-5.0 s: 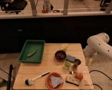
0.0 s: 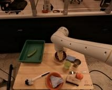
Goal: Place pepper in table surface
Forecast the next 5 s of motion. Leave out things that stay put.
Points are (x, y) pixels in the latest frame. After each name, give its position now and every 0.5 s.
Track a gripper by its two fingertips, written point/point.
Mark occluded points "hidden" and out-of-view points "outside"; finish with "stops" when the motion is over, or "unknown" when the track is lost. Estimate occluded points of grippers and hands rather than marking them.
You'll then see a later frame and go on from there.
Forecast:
robot's right gripper: (60, 59)/(56, 48) (56, 58)/(52, 46) (53, 57)/(50, 45) (51, 55)/(47, 44) (49, 53)/(45, 42) (47, 52)/(43, 42) (46, 51)/(42, 41) (45, 51)/(41, 40) (43, 51)/(40, 41) (42, 51)/(38, 41) (41, 51)/(37, 41)

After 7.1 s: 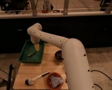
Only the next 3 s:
green pepper: (33, 53) (33, 53) (33, 53) (33, 53) (32, 52) (31, 51) (31, 50)
robot's right gripper: (37, 51)/(32, 42) (34, 54)/(29, 46) (35, 56)/(30, 48) (35, 57)/(31, 50) (34, 57)/(31, 54) (32, 54)/(31, 54) (30, 52)/(30, 51)

